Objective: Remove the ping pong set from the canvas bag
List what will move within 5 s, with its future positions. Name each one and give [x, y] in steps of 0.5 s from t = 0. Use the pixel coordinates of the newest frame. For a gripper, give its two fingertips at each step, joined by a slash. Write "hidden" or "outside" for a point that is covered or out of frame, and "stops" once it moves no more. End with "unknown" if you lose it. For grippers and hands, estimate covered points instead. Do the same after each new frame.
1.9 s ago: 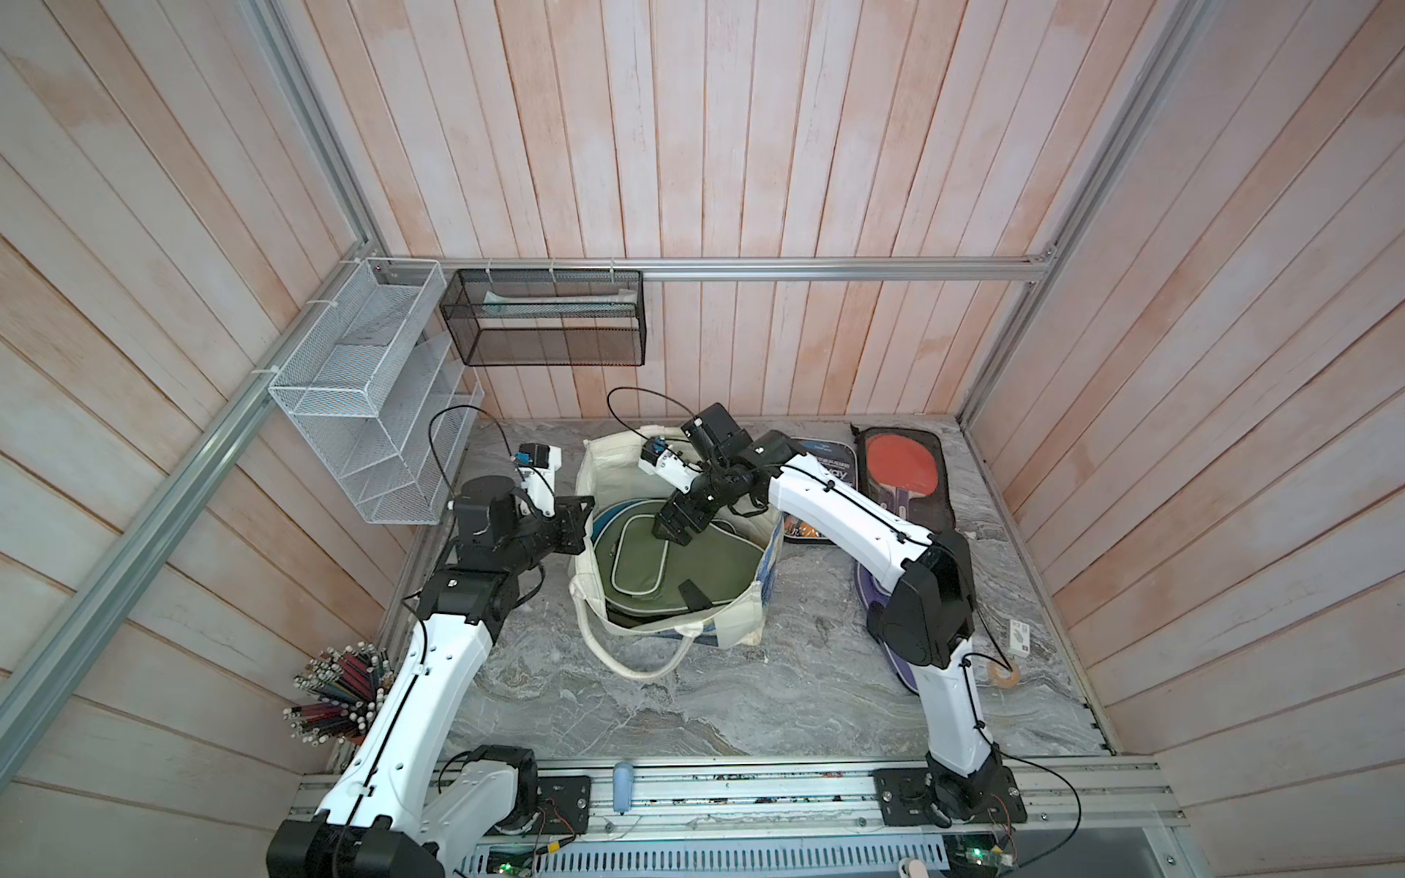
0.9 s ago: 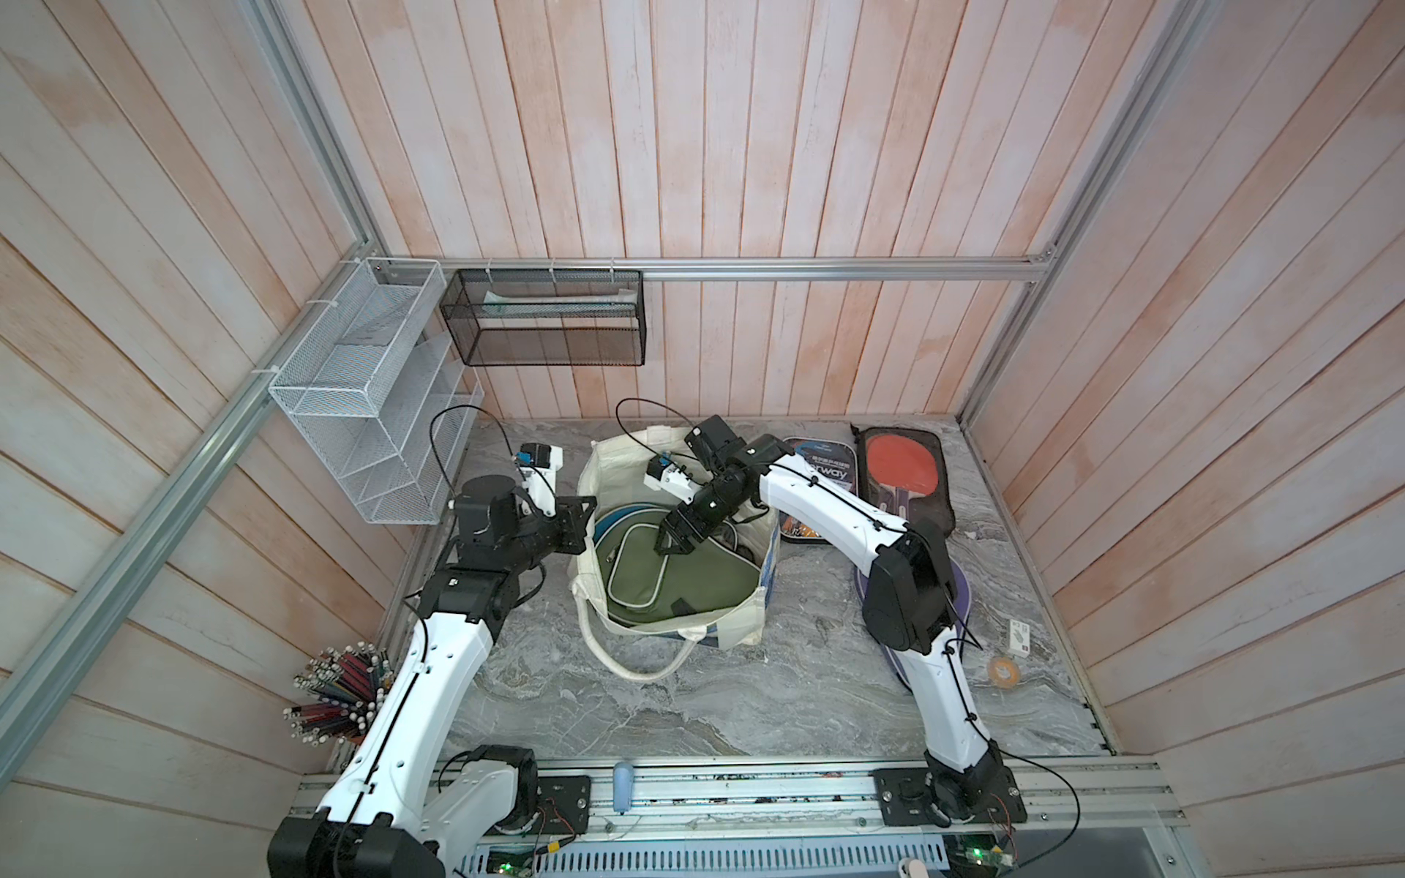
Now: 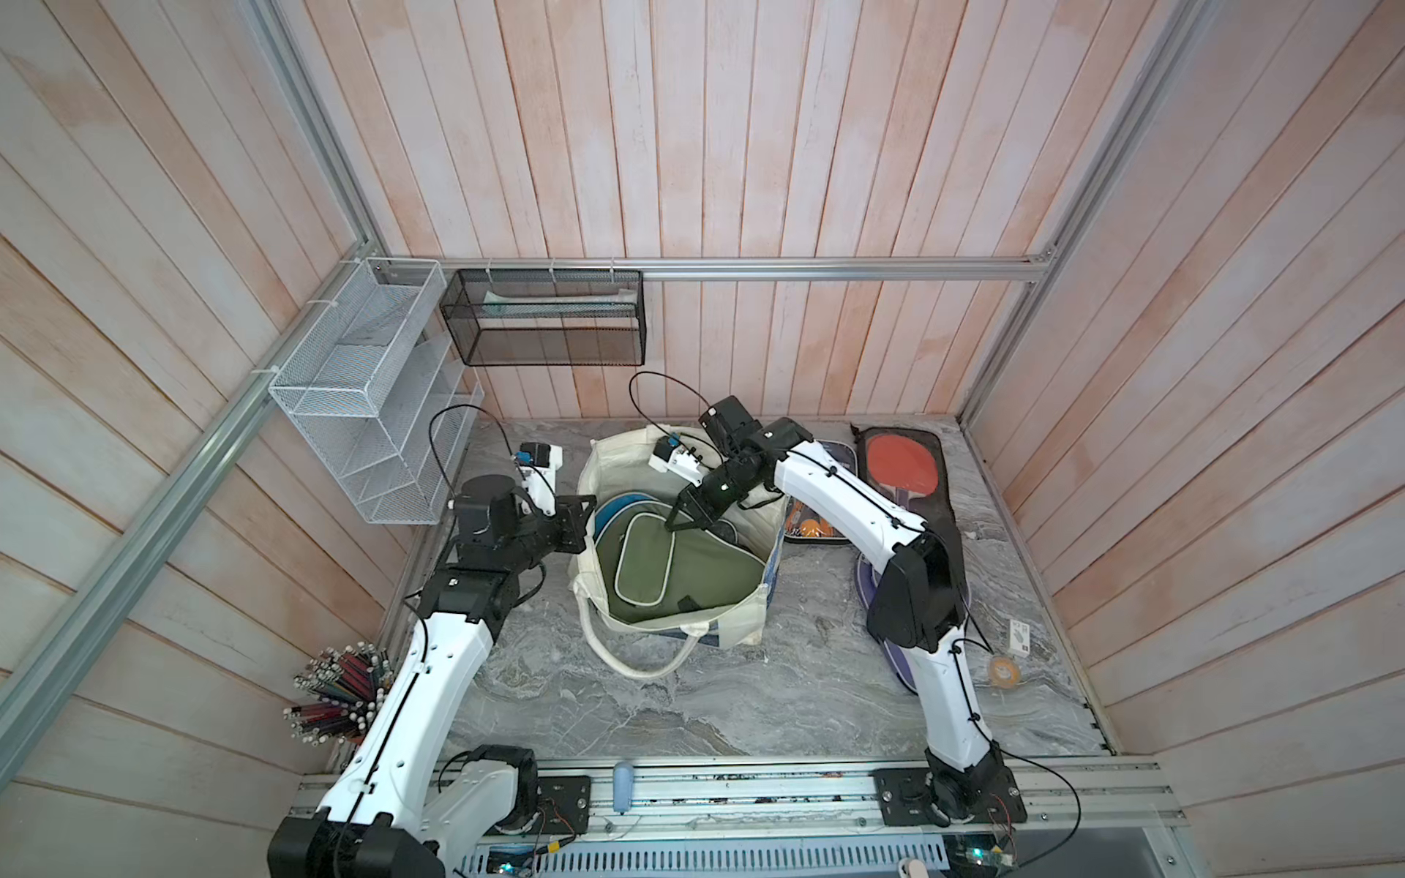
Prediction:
green paddle case: [676, 560] [685, 529] [688, 491] [692, 435] [692, 441] [692, 498] [688, 534] [678, 542] stops
blue paddle case: [665, 549] [678, 516] [682, 480] [687, 422] [687, 427] [684, 485] [683, 520] hidden hidden hidden hidden
robot's right gripper: [669, 526]/[671, 524] [684, 484]/[687, 481] [694, 449]/[697, 445] [719, 377]/[722, 373] [712, 401]/[715, 397] [703, 461]/[704, 459] [685, 495]/[687, 492] [681, 486]/[694, 473] [682, 493]/[695, 481] [683, 506]/[699, 494] [689, 510]/[689, 509]

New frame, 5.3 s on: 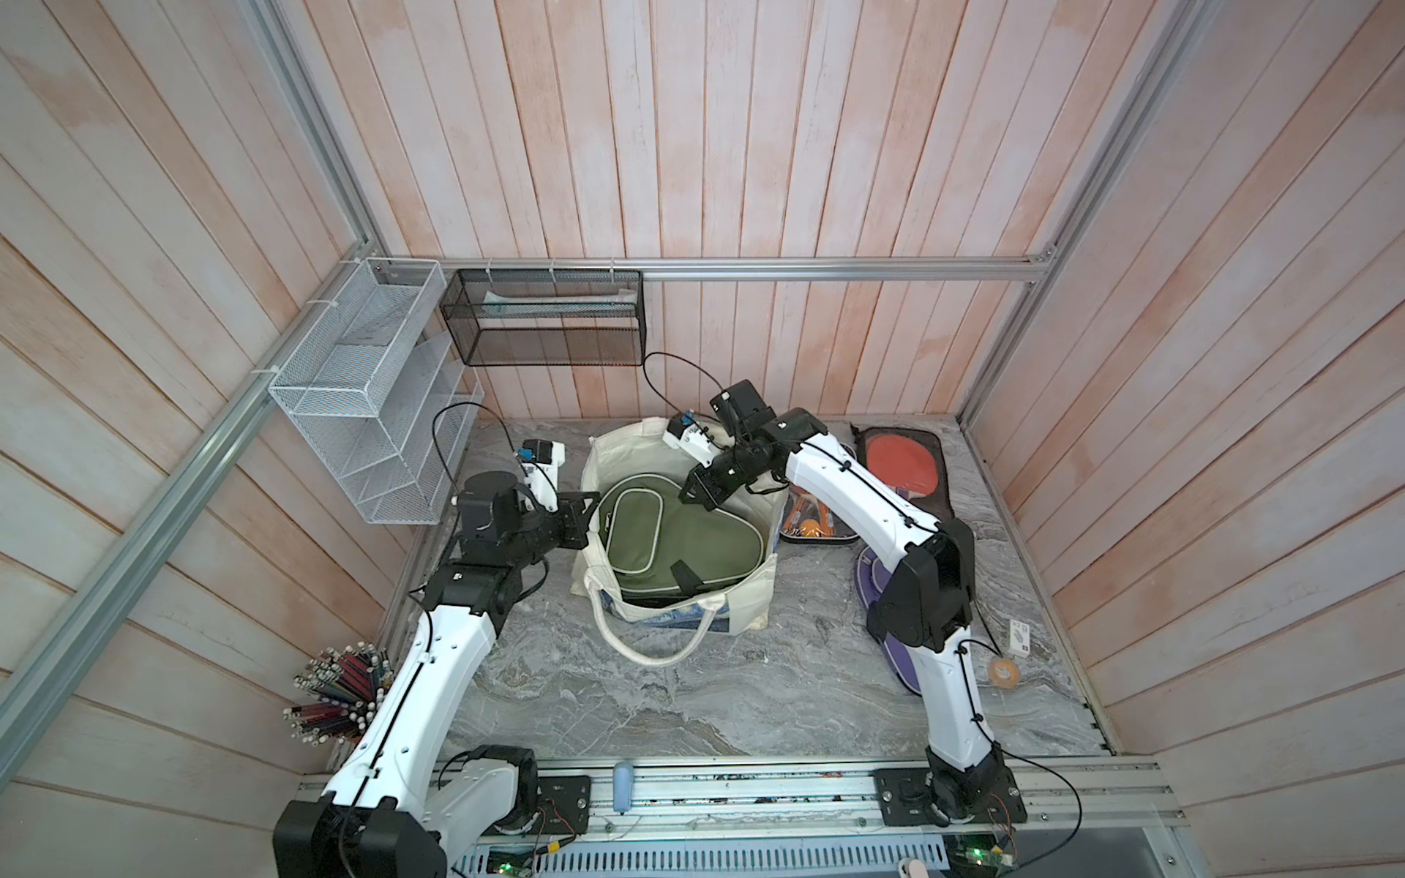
cream canvas bag: [676, 533] [678, 533] [681, 531] [681, 531] [657, 535] [642, 531] [636, 529] [635, 529] [635, 529] stops
green paddle case: [676, 538] [689, 443] [768, 358] [869, 426] [858, 532] [825, 582] [808, 602] [804, 611] [800, 620] stops
blue paddle case: hidden [670, 547] [670, 544] [670, 544] [644, 541] [627, 544] [621, 547] [621, 548] [621, 548] [619, 554] [616, 559]
clear ping pong set with orange balls: hidden [670, 555] [670, 553] [670, 553] [655, 548] [640, 548] [634, 549] stops
robot's left gripper: [597, 496]/[599, 497] [597, 496]/[599, 496] [597, 496]/[599, 496] [598, 493]/[600, 493] [534, 481]/[536, 481] [512, 485]/[513, 484] [531, 485]/[532, 485] [533, 485]/[535, 484] [534, 485]/[536, 485] [539, 499]/[540, 498] [540, 511]/[541, 510]
robot's right gripper: [682, 498]/[683, 498] [718, 411]/[720, 409] [816, 332]/[818, 331] [926, 410]/[929, 410] [900, 526]/[902, 527] [859, 567]/[860, 567] [841, 590]/[843, 591] [849, 602]/[851, 603] [830, 570]/[877, 584] [718, 469]/[758, 442] [611, 514]/[633, 471]

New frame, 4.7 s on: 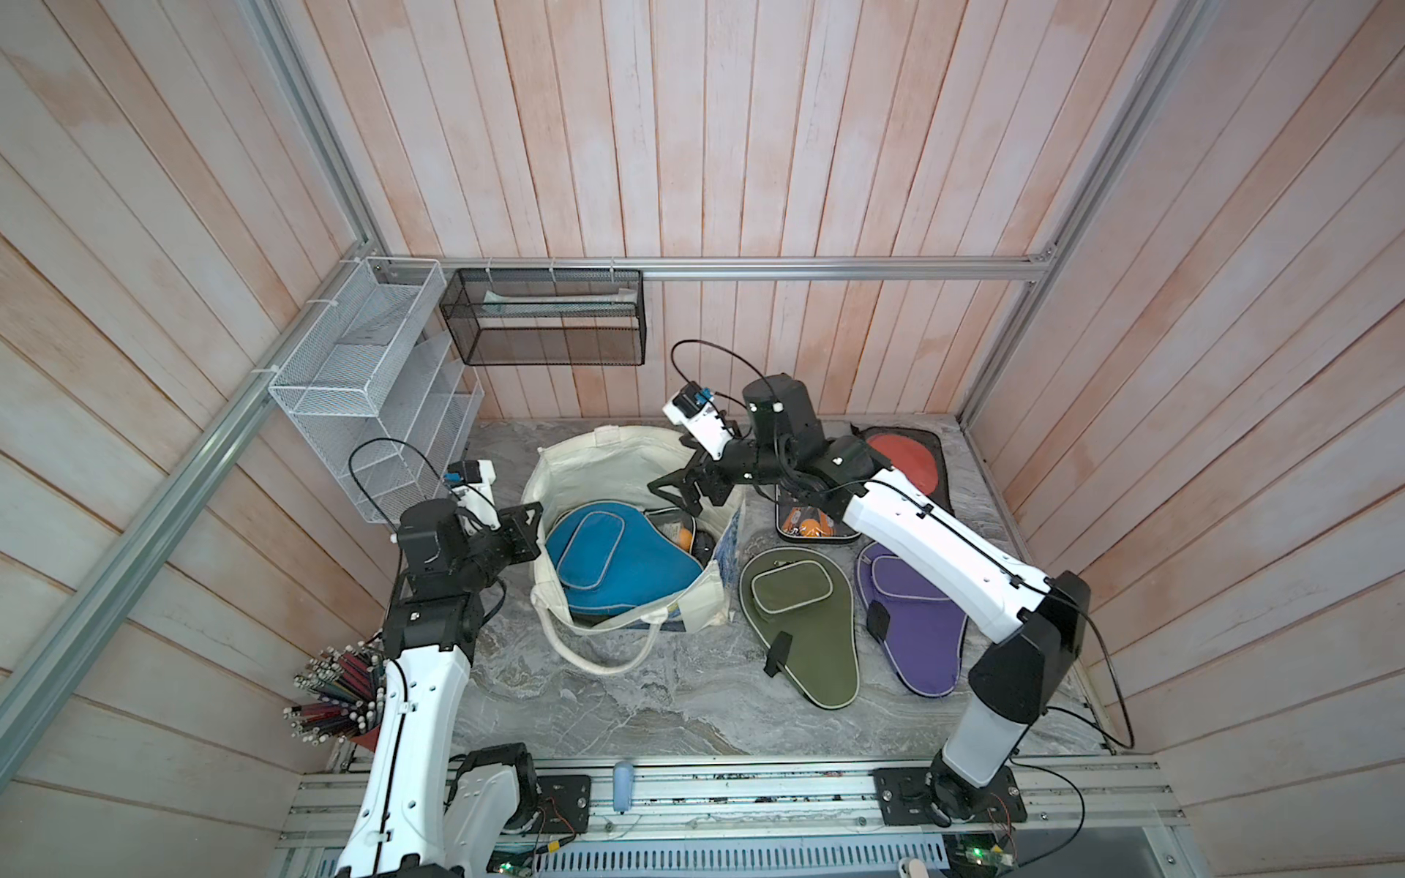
blue paddle case: [617, 558] [615, 560] [615, 560] [615, 560] [617, 558] [621, 551] [636, 484] [652, 417] [680, 379] [716, 367] [768, 379]
clear ping pong set with orange balls: [632, 558] [630, 560] [630, 560] [630, 558] [630, 558] [630, 560] [627, 559] [626, 554] [626, 551] [626, 551] [594, 552]
robot's left gripper: [539, 507]/[540, 507] [540, 510]/[541, 510] [541, 510]/[543, 509] [543, 509]/[544, 509] [544, 508]/[546, 507] [545, 507]/[547, 507] [544, 506]/[546, 506] [544, 487]/[546, 487] [544, 487]/[546, 486] [535, 485]/[537, 485] [480, 496]/[481, 495]
robot's right gripper: [651, 486]/[682, 443] [611, 545]/[634, 509] [616, 544]/[647, 513] [619, 530]/[649, 506] [631, 544]/[640, 536] [632, 526]/[633, 525] [651, 458]/[652, 457] [679, 398]/[680, 397] [693, 375]/[694, 374] [755, 355]/[756, 354] [819, 363]/[820, 364]

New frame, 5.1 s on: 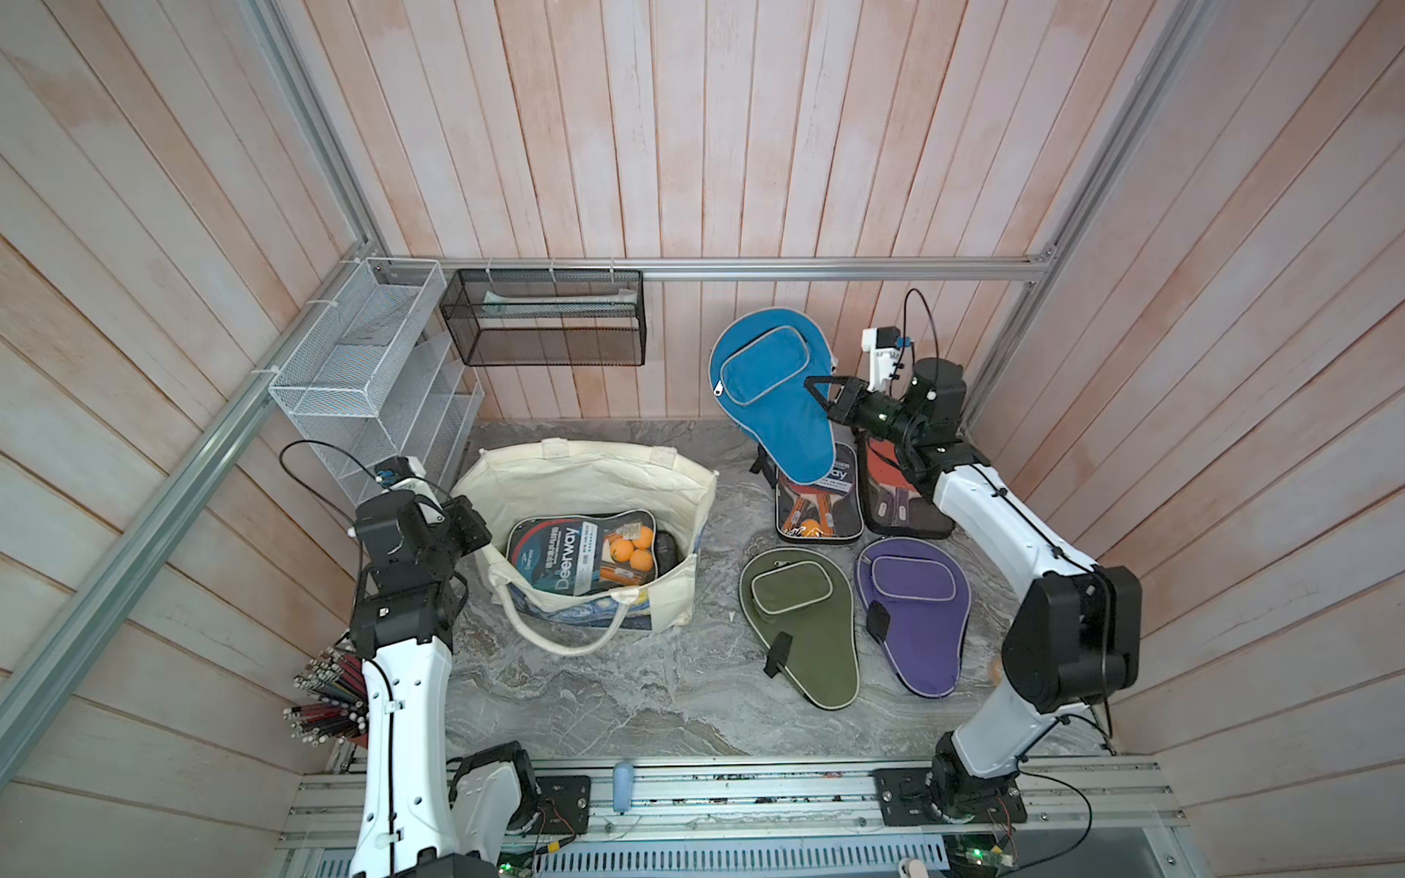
blue paddle case: [775, 389] [738, 431] [721, 456] [722, 477] stops
robot's left gripper: [460, 503]/[462, 502] [463, 502]/[465, 501] [485, 504]/[487, 503] [488, 502]/[490, 501] [490, 500]/[492, 500] [494, 504]/[495, 503] [505, 530]/[506, 529] [514, 538]/[515, 538] [525, 531]/[526, 530] [536, 527]/[537, 527] [540, 522]/[541, 522]
robot's right gripper: [808, 379]/[810, 380] [751, 422]/[752, 423] [744, 446]/[745, 447] [742, 473]/[743, 474] [733, 436]/[752, 447] [741, 376]/[775, 378] [679, 427]/[701, 385] [583, 541]/[604, 500] [597, 548]/[627, 512] [605, 543]/[633, 513] [625, 534]/[627, 531]

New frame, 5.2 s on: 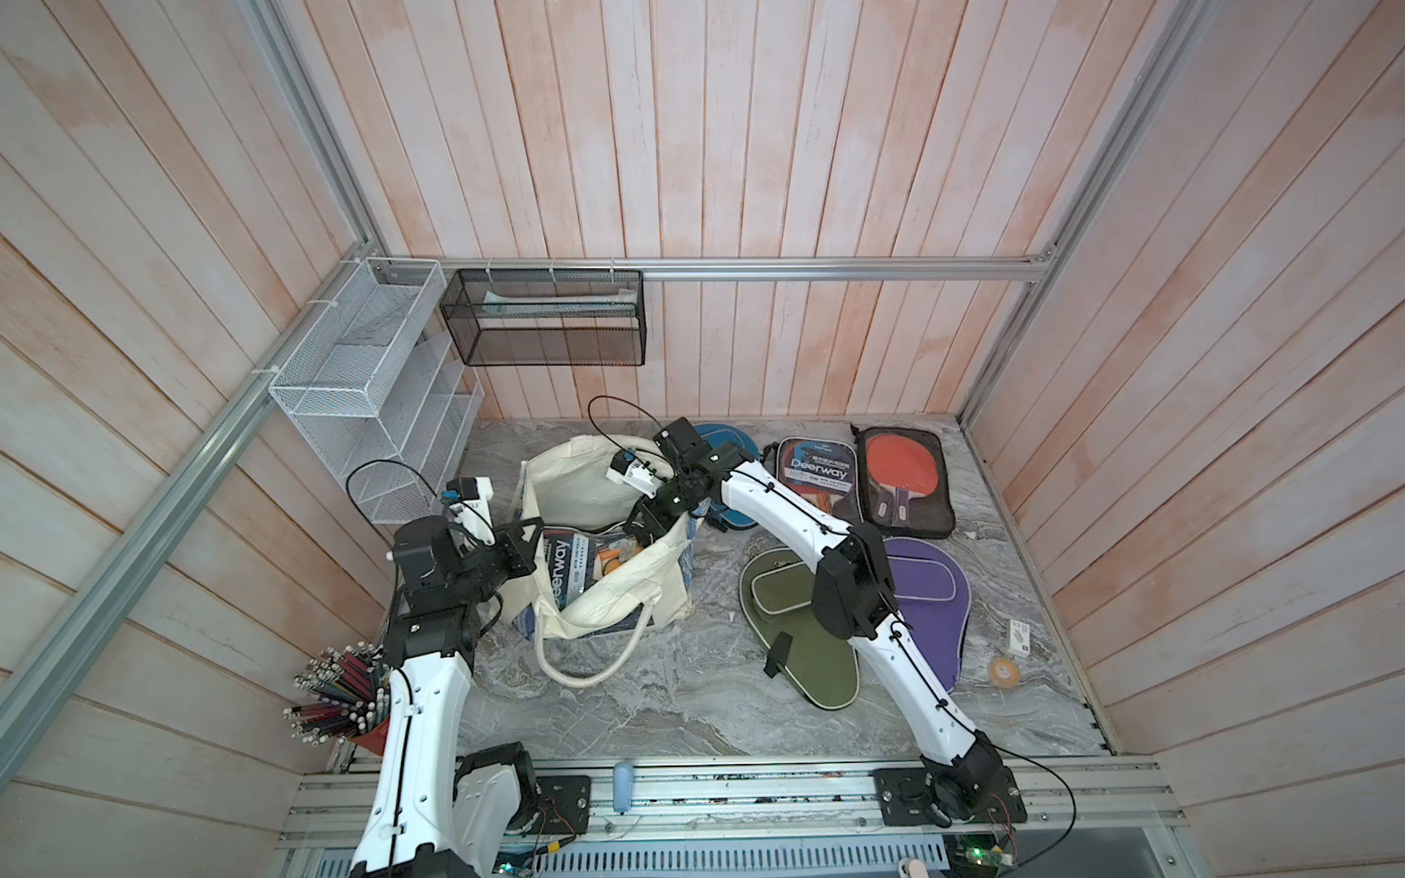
clear ping pong set with orange balls: [591, 564] [591, 560] [595, 522] [604, 518] [605, 529] [604, 544] [606, 557] [610, 560] [610, 555] [606, 553] [586, 553]
robot's left gripper: [541, 522]/[542, 522] [540, 522]/[542, 522] [538, 521]/[540, 520] [538, 519]/[540, 519] [540, 519]/[541, 518] [540, 518]/[541, 518] [549, 531]/[550, 531] [567, 543]/[569, 543] stops
robot's right gripper: [625, 533]/[625, 532] [618, 515]/[619, 514] [609, 465]/[610, 464] [621, 446]/[622, 445] [635, 480]/[636, 479] [628, 502]/[657, 482] [643, 558]/[679, 539] [628, 561]/[665, 557] [623, 544]/[662, 544] [612, 539]/[651, 539] [602, 531]/[632, 534]

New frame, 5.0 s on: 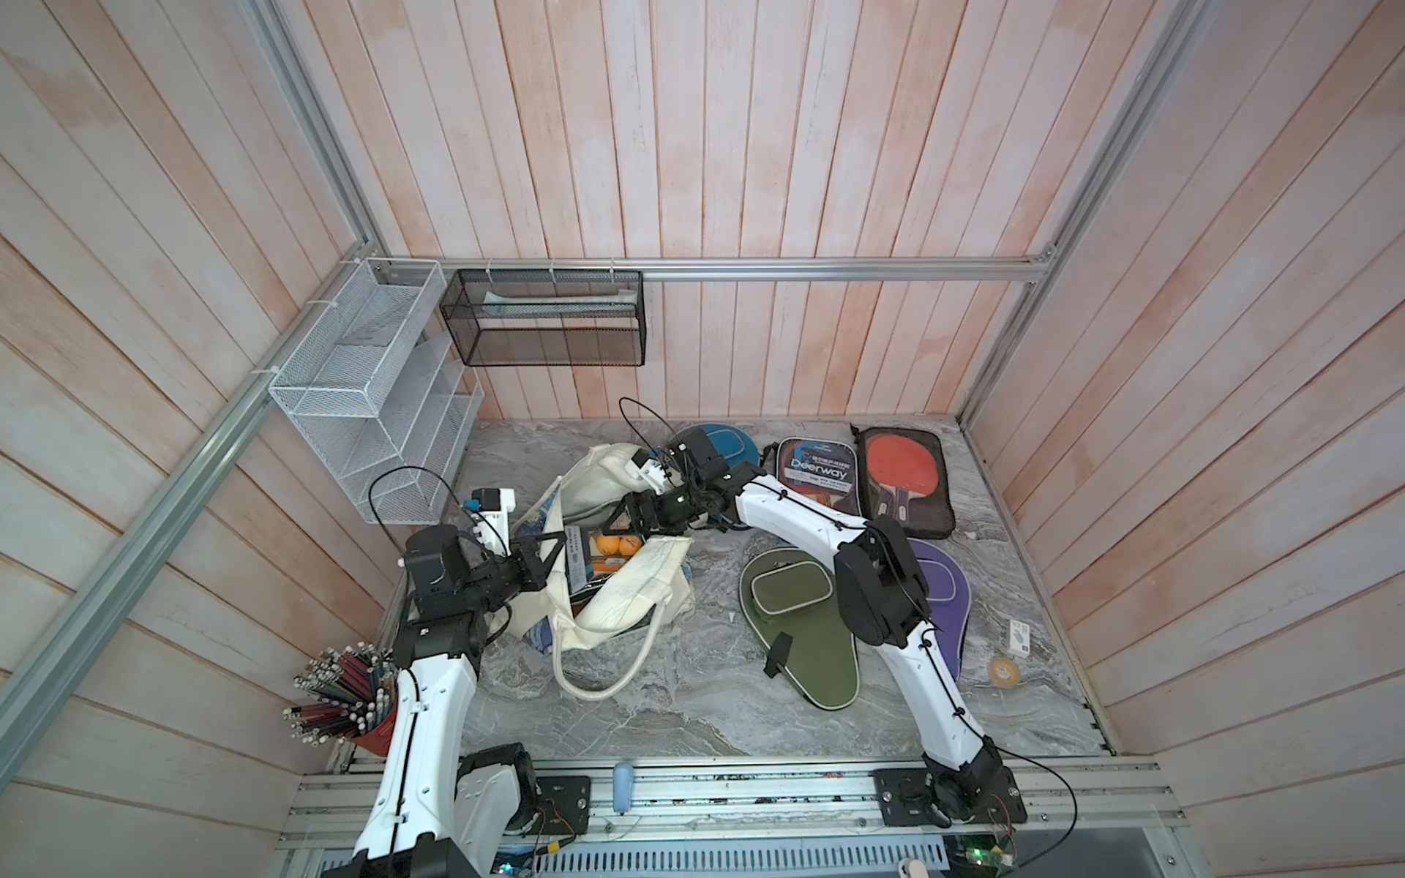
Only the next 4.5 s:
cream canvas bag: [610, 555] [612, 551] [612, 549] [611, 547] [614, 540] [613, 535] [593, 533] [562, 533] stops
clear ping pong set with orange balls: [586, 553] [573, 542] [565, 535] [575, 532] [610, 495] [656, 454] [715, 447] [765, 468] [796, 472] [754, 541]
red paddle in clear sleeve: [612, 575] [610, 570] [608, 567] [609, 568] [612, 563] [611, 554] [593, 548] [564, 543] [549, 547] [557, 554]
robot's left gripper: [564, 536]/[565, 536] [563, 536]/[564, 535] [562, 536]/[563, 536] [562, 535]/[563, 535] [557, 526]/[558, 526] [544, 507]/[545, 507] [517, 479]/[519, 479] [441, 478]/[443, 477] [426, 482]/[428, 481] [456, 502]/[457, 501]
robot's right gripper: [602, 531]/[632, 534] [596, 515]/[615, 523] [562, 516]/[584, 520] [588, 537]/[595, 538] [618, 491]/[626, 492] [676, 430]/[684, 429] [790, 413]/[798, 412] [817, 455]/[826, 454] [826, 462]/[836, 462] [777, 526]/[787, 525]

